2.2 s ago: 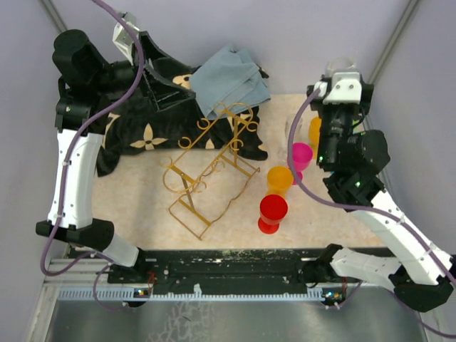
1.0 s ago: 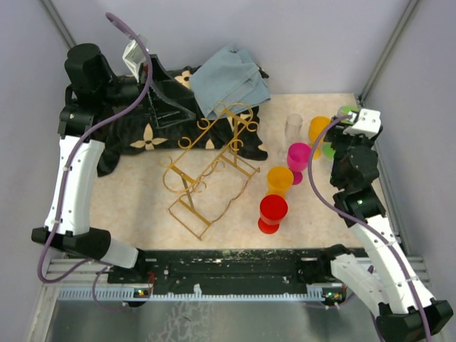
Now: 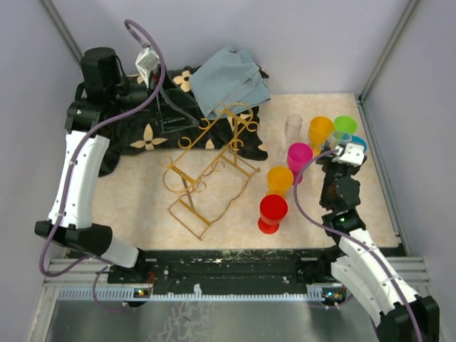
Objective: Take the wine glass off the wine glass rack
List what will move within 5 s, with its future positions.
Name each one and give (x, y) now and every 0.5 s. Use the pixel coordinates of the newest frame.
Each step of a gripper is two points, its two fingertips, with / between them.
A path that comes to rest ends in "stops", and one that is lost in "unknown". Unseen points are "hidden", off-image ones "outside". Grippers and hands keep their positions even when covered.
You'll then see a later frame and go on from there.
clear wine glass: (336, 152) (335, 162) (334, 172) (334, 172) (335, 171) (344, 169) (355, 168) (362, 174) (368, 177) (368, 174) (368, 172)
robot's left gripper: (198, 104)/(199, 122) (202, 111)/(203, 128) (203, 118)/(204, 136) (205, 124)/(206, 142) (206, 125)/(206, 142) (207, 123)/(207, 140) (218, 120)/(218, 137) (225, 125)/(227, 139) (233, 130)/(236, 143) (234, 133)/(237, 146) (234, 134)/(238, 147)
robot's right gripper: (331, 141)/(351, 146) (329, 151)/(348, 156) (329, 160)/(347, 166) (330, 157)/(348, 163) (332, 158)/(349, 165) (339, 159)/(357, 167) (356, 154)/(374, 165) (368, 158)/(385, 170) (369, 165)/(385, 177) (369, 161)/(385, 171) (366, 158)/(381, 168)

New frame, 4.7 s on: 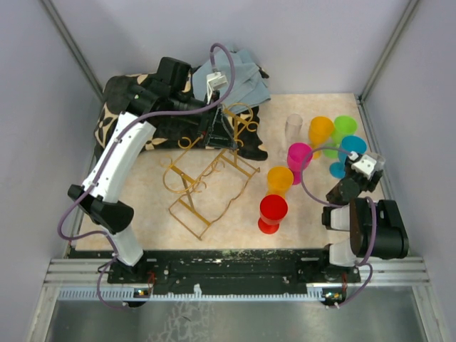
blue plastic goblet: (348, 155) (348, 155) (348, 155) (348, 155) (348, 155) (348, 155) (348, 155) (348, 155) (354, 156) (361, 158) (363, 159)
robot's right gripper: (367, 159)/(382, 169) (366, 158)/(381, 168) (366, 160)/(381, 171) (365, 164)/(381, 174) (363, 167)/(379, 178) (361, 163)/(382, 177) (362, 163)/(384, 179) (369, 141)/(387, 154) (372, 156)/(389, 169) (370, 154)/(387, 167) (374, 139)/(394, 152)

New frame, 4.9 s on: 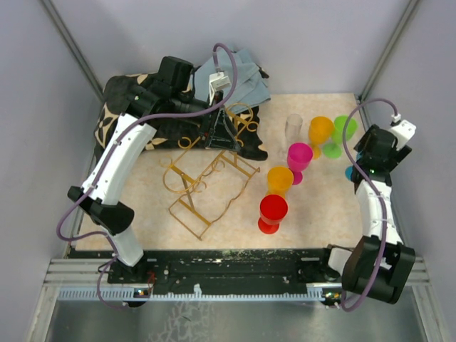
robot's right gripper: (371, 144)/(390, 157) (386, 143)/(407, 158) (385, 172)/(404, 188) (372, 182)/(390, 196) (368, 181)/(384, 195) (363, 183)/(380, 196) (362, 183)/(379, 196) (362, 184)/(378, 196) (363, 183)/(378, 195) (360, 182)/(376, 193) (378, 144)/(397, 158)

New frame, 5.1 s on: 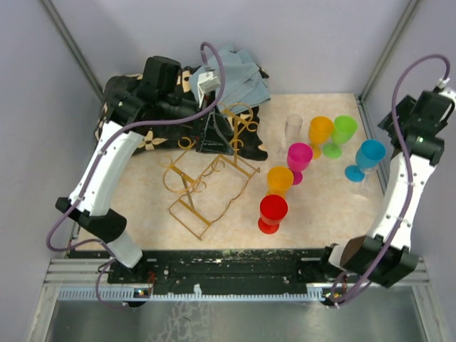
clear wine glass: (366, 180) (366, 180) (366, 180) (366, 180) (364, 177) (361, 172) (360, 170) stops
blue plastic goblet: (366, 159) (366, 159) (365, 159) (361, 159) (362, 154) (349, 135) (334, 122) (334, 123) (332, 143) (325, 158) (322, 160)
robot's left gripper: (233, 134)/(234, 152) (230, 133)/(234, 150) (228, 130)/(234, 148) (228, 131)/(234, 148) (228, 130)/(234, 147) (218, 115)/(230, 131) (181, 101)/(200, 108) (177, 99)/(197, 107) (177, 101)/(197, 109) (176, 101)/(196, 111) (175, 104)/(195, 114)
robot's right gripper: (388, 124)/(407, 138) (378, 148)/(395, 160) (372, 157)/(387, 167) (376, 162)/(376, 163) (380, 158)/(380, 158) (361, 136)/(362, 136) (349, 134)/(349, 135) (353, 114)/(354, 114) (351, 143)/(351, 144) (340, 153)/(341, 153) (337, 159)/(337, 160)

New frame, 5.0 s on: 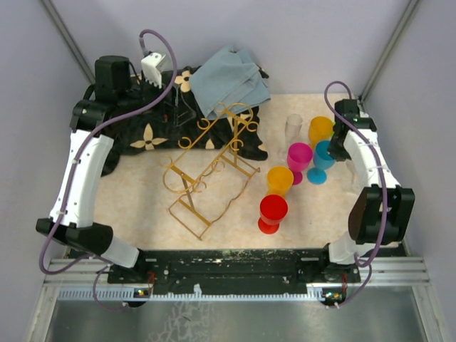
clear wine glass: (357, 169) (357, 169) (357, 169) (357, 169) (357, 169) (357, 169) (357, 169) (357, 169) (358, 169) (367, 163) (375, 129)
robot's left gripper: (175, 104)/(195, 114) (176, 105)/(195, 116) (180, 104)/(198, 115) (184, 114)/(200, 127) (186, 113)/(201, 127) (187, 117)/(201, 131) (187, 117)/(202, 131) (188, 117)/(202, 131) (188, 118)/(202, 132) (186, 111)/(201, 125) (184, 99)/(201, 114)
robot's right gripper: (337, 159)/(337, 160) (335, 149)/(346, 154) (380, 137)/(400, 149) (363, 151)/(386, 162) (355, 166)/(376, 176) (354, 156)/(374, 165) (350, 158)/(369, 167) (349, 160)/(367, 168) (350, 160)/(366, 167) (359, 155)/(377, 163) (377, 111)/(399, 122)

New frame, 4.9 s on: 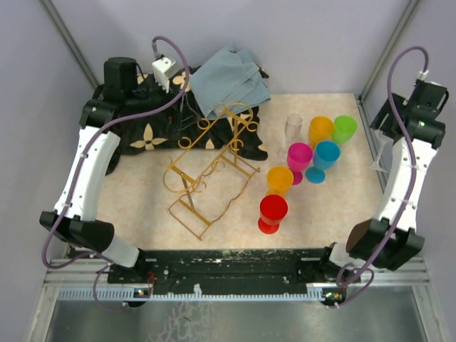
clear wine glass: (383, 143) (347, 101) (294, 110) (276, 123) (264, 127) (261, 124) (260, 121) (259, 117) (254, 115) (252, 134) (266, 160)
robot's left gripper: (184, 103)/(200, 117) (191, 77)/(207, 95) (212, 66)/(222, 90) (242, 84)/(238, 86) (246, 96)/(241, 97) (247, 105)/(245, 106) (247, 103)/(246, 105) (248, 100)/(248, 100) (238, 97)/(238, 97) (239, 112)/(239, 112) (268, 158)/(268, 158)
robot's right gripper: (376, 125)/(397, 135) (329, 88)/(350, 91) (277, 109)/(295, 103) (263, 126)/(280, 114) (250, 131)/(265, 116) (250, 127)/(266, 113) (240, 126)/(256, 111) (243, 119)/(260, 104) (259, 116)/(285, 97) (308, 99)/(345, 90) (352, 119)/(392, 127)

